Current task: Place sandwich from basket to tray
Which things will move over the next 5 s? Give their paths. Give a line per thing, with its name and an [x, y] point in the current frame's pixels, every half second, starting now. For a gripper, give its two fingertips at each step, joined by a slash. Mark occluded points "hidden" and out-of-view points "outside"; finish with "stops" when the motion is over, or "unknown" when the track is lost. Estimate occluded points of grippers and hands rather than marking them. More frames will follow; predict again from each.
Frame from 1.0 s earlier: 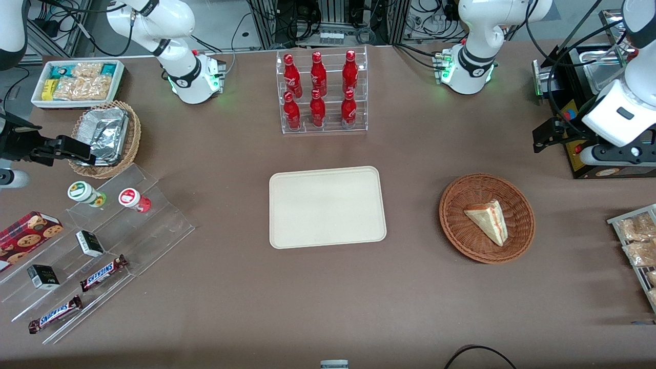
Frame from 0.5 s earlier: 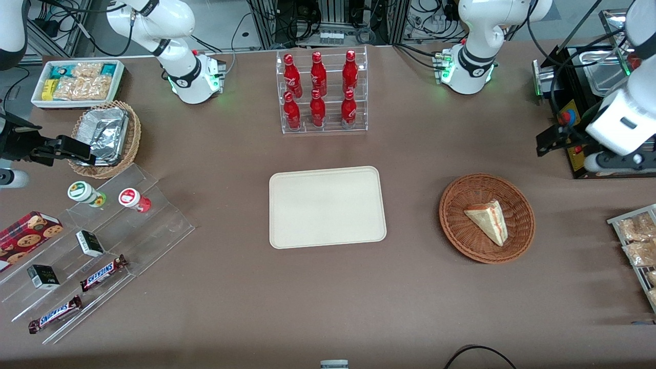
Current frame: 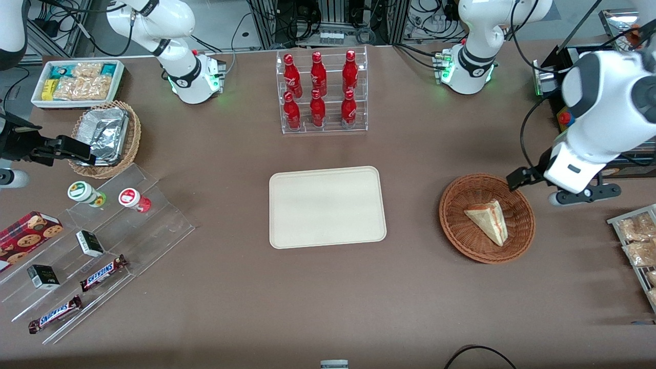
triangular sandwich: [489, 221] [489, 221] [489, 221] [489, 221] [490, 222] [490, 222] [442, 209] [363, 198] [333, 198] stops
gripper: [512, 188]/[546, 182] [497, 203]/[522, 189] [488, 212]/[511, 198] [483, 218]/[505, 204] [482, 218]/[497, 208] [488, 215]/[494, 211] [441, 195]/[447, 194] [360, 177]/[366, 177] [331, 184]/[336, 184] stops

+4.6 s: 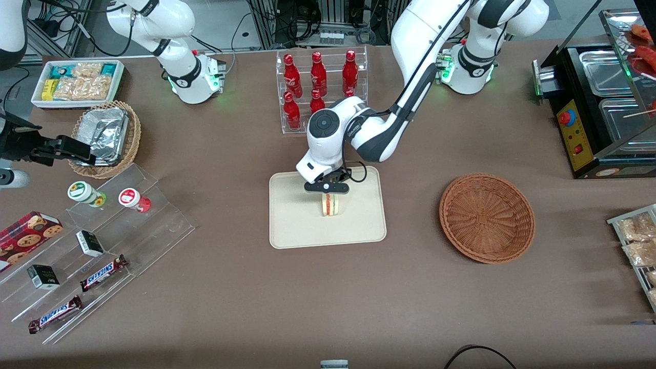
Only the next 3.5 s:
gripper: [329, 184]/[333, 184] [327, 186]/[333, 186] [325, 190]/[351, 189] [375, 181]/[410, 175] [461, 172]/[501, 168] [527, 148]/[570, 150] [540, 147]/[582, 150] [546, 154]/[588, 156]

